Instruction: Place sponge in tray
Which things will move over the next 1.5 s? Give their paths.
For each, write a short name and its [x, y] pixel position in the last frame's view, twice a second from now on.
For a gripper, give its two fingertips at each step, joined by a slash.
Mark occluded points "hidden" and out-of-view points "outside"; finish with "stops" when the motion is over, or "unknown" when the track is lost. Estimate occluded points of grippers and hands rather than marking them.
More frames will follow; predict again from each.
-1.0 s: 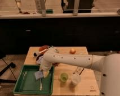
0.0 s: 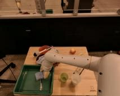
blue sponge: [40, 76] [40, 76] [40, 75] [41, 74]
robot's right gripper: [42, 74]/[41, 73] [43, 77]/[40, 71] [45, 79]/[39, 69] [45, 79]/[38, 68]

